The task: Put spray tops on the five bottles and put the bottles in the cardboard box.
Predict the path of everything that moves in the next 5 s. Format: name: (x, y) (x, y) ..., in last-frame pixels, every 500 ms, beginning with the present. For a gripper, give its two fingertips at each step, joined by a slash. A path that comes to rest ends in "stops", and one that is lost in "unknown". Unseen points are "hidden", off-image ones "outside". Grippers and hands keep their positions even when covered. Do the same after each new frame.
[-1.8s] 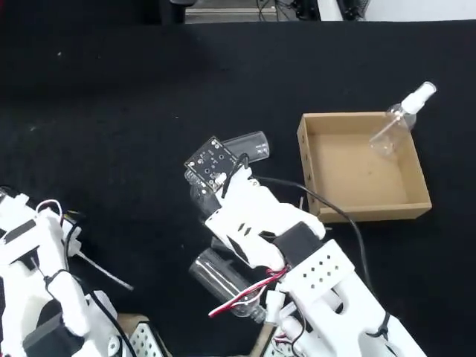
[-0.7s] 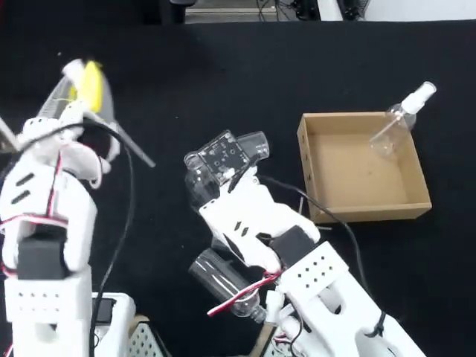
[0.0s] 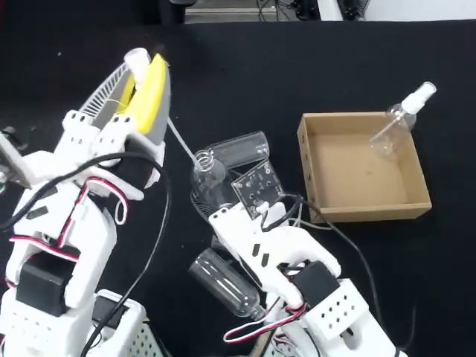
white spray top with tube: (157, 97) (169, 89) (192, 118) (196, 142) (202, 154) (204, 160) (204, 162) hidden hidden hidden hidden
left gripper: (129, 61)/(159, 54) (147, 49)/(176, 45) (179, 77)/(205, 76) (181, 106)/(207, 106) (165, 103)/(204, 104) (159, 105)/(202, 105) (163, 118)/(206, 121) (155, 133)/(196, 137) (137, 148)/(175, 149) (120, 164)/(154, 161) (116, 166)/(149, 162)

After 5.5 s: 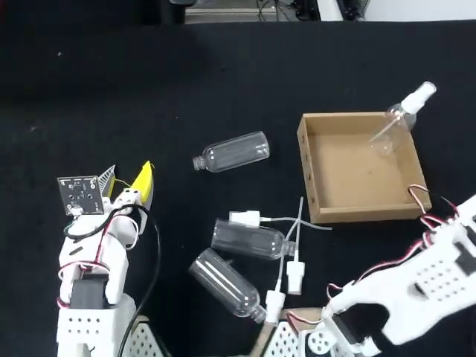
right gripper: outside outside outside outside outside outside outside outside outside (449, 121)/(475, 132) (365, 116)/(399, 123)

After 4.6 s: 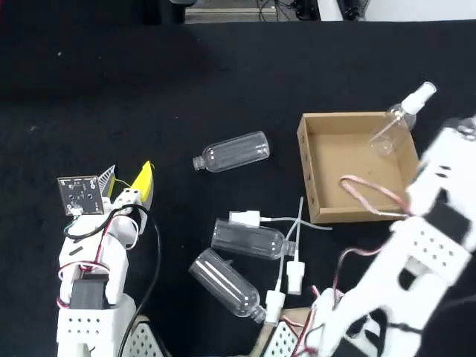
clear plastic bottle: hidden (358, 143) (340, 128) (332, 128) (329, 131) (328, 132) (328, 131) (328, 131) (326, 131) (330, 135) (330, 133)
white spray top with tube: hidden (367, 115) (349, 100) (339, 101) (335, 106) (334, 107) (334, 107) (335, 106) (332, 105) (341, 113) (339, 111)
right gripper: (449, 121)/(475, 132) (344, 115)/(379, 120) (326, 102)/(360, 106) (318, 103)/(350, 107) (315, 109)/(346, 113) (315, 111)/(346, 114) (315, 108)/(346, 112) (315, 106)/(347, 111) (310, 106)/(344, 110) (311, 112)/(357, 116) (308, 113)/(358, 116)

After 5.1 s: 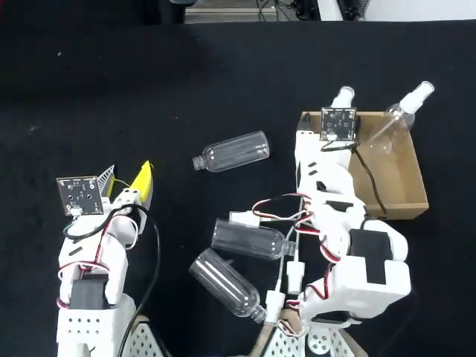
clear plastic bottle: (233, 152) (233, 152) (233, 152) (233, 152) (233, 152) (233, 152) (232, 153) (231, 157) (230, 158) (230, 164) (225, 146)
left gripper: (115, 165)/(148, 161) (115, 165)/(148, 161) (115, 165)/(148, 161) (102, 167)/(135, 159) (90, 168)/(122, 157) (82, 169)/(113, 156) stops
right gripper: (307, 113)/(358, 116) (308, 118)/(361, 120) (309, 132)/(364, 136) (279, 149)/(314, 135) (249, 166)/(263, 134) (230, 175)/(228, 135) (228, 174)/(224, 137) (222, 174)/(219, 140) (216, 174)/(214, 145) (214, 177)/(214, 152) (207, 152)/(215, 129)

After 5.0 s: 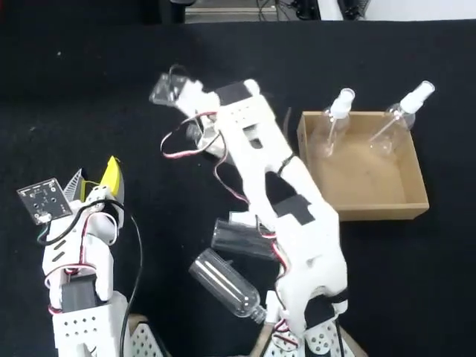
clear plastic bottle: (225, 146) (251, 132) (300, 178) (346, 228) (338, 260) (302, 260) (305, 245) (318, 228) (332, 216) (350, 227) (367, 238)
clear plastic bottle: (251, 240) (251, 240) (251, 240) (251, 240) (251, 240) (242, 238) (228, 233) (213, 227) (201, 223) (197, 229) (194, 235)
clear plastic bottle: (227, 285) (227, 285) (227, 285) (227, 285) (227, 285) (226, 286) (222, 290) (216, 294) (211, 298) stops
white spray top with tube: (264, 219) (264, 219) (264, 219) (264, 219) (264, 219) (263, 219) (258, 221) (250, 224) (244, 226) stops
white spray top with tube: hidden (297, 260) (297, 260) (297, 260) (297, 260) (282, 257) (271, 254) (262, 251) (255, 249) stops
white spray top with tube: (279, 286) (279, 286) (279, 286) (279, 286) (279, 286) (272, 286) (262, 287) (251, 288) (243, 289) stops
left gripper: (82, 169)/(113, 156) (82, 169)/(113, 156) (91, 169)/(123, 159) (98, 171)/(130, 163) (133, 184)/(168, 187) (141, 194)/(177, 201) (154, 199)/(186, 208) (171, 204)/(197, 216) (186, 208)/(209, 220) (199, 206)/(223, 209) (212, 204)/(237, 199)
right gripper: (207, 152)/(215, 129) (228, 129)/(248, 109) (278, 176)/(302, 157) (328, 225)/(354, 208) (321, 260)/(343, 243) (282, 263)/(300, 242) (284, 247)/(304, 227) (297, 228)/(321, 209) (312, 215)/(338, 197) (330, 224)/(357, 207) (348, 234)/(376, 217)

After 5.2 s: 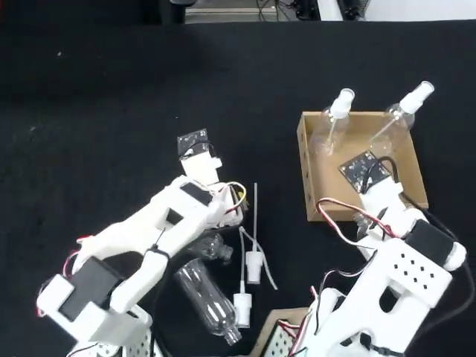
clear plastic bottle: (374, 242) (374, 242) (374, 242) (374, 242) (366, 229) (326, 198) (277, 181) (268, 180) stops
white spray top with tube: (241, 228) (241, 228) (239, 224) (241, 196) (227, 174) (222, 121) (210, 83) (254, 89) (263, 88) (264, 106) (257, 134)
left gripper: (217, 204)/(243, 195) (225, 206)/(251, 198) (231, 202)/(251, 199) (235, 170)/(256, 165) (223, 140)/(246, 141) (206, 80)/(237, 77) (181, 45)/(219, 40) (248, 38)/(286, 49) (263, 36)/(298, 48) (266, 57)/(297, 69) (257, 92)/(286, 103)
right gripper: (356, 238)/(383, 221) (356, 238)/(383, 221) (356, 238)/(383, 221) (356, 238)/(383, 221) (347, 221)/(377, 206) (301, 187)/(341, 178) (249, 166)/(292, 152) (238, 168)/(278, 152) stops

